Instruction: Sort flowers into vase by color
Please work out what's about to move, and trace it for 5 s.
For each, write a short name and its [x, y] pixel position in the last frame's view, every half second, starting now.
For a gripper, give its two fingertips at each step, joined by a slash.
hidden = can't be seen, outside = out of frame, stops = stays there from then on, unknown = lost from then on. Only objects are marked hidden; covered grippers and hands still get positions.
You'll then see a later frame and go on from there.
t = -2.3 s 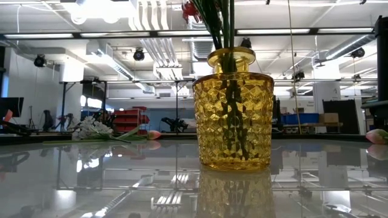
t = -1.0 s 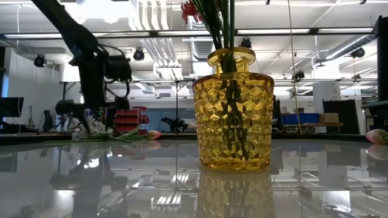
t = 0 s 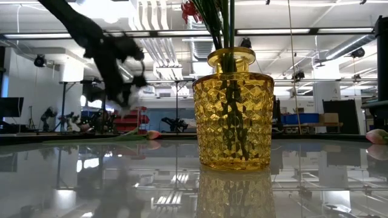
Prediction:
robot's left gripper: [128, 106]/[128, 106] [160, 4]/[160, 4] outside outside outside outside outside outside outside outside outside

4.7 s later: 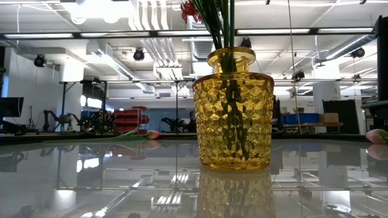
robot's left gripper: outside outside outside outside outside outside outside outside outside [168, 0]/outside [154, 20]/[156, 16]

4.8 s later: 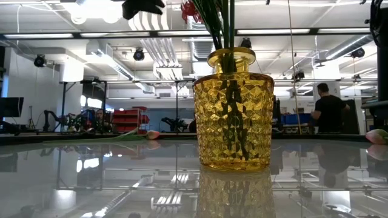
pink tulip: [378, 137] [378, 137] [378, 137] [378, 137] [370, 137] [358, 138] [349, 140] [345, 127] [329, 95] [312, 62] [348, 36]
robot's left gripper: [160, 13]/[162, 8] [148, 29]/[149, 25] [141, 35]/[141, 32] [138, 36]/[139, 33] [138, 37]/[139, 33] [139, 37]/[139, 33] [139, 36]/[140, 33] [138, 29]/[139, 24] [149, 3]/outside outside outside
robot's right gripper: outside [347, 39]/[364, 48] [383, 104]/outside outside outside [373, 149]/[374, 149] [347, 147]/[361, 148] [334, 148]/[348, 147] [319, 137]/[319, 137] [266, 57]/[266, 57] outside

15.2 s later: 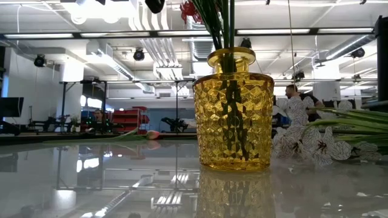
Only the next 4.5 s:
pink tulip: hidden [329, 61] [336, 106] hidden hidden hidden hidden hidden hidden [336, 150]
robot's right gripper: outside [293, 50]/[293, 50] [314, 106]/[314, 106] [334, 118]/[347, 119] outside outside outside outside outside outside

